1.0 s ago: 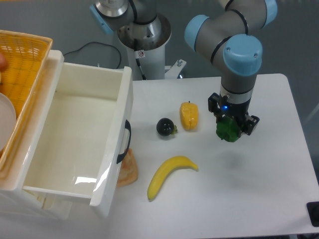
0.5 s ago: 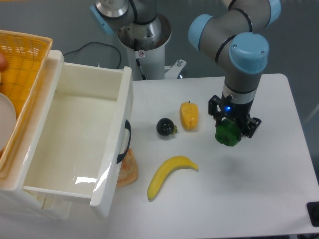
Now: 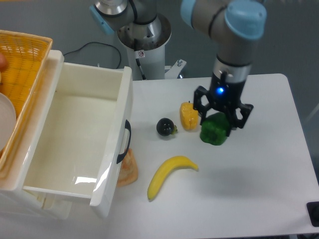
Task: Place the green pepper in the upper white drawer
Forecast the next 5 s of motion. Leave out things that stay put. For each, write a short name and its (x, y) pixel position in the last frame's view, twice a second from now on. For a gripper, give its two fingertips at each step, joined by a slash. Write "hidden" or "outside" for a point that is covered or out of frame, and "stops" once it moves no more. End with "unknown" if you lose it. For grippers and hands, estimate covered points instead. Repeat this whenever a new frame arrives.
green pepper: (215, 128) (186, 119) (131, 115) (85, 114) (77, 123) (76, 128) (76, 131) (82, 137) (88, 144) stops
gripper: (222, 130)/(218, 128) (192, 120)/(186, 118) (130, 114)/(125, 112) (89, 115)/(85, 113) (84, 125)/(79, 123) (84, 132)/(79, 129) (86, 137)/(76, 130) (95, 139)/(72, 123) (97, 139)/(71, 122) (125, 133)/(95, 120) (174, 140)/(143, 127)

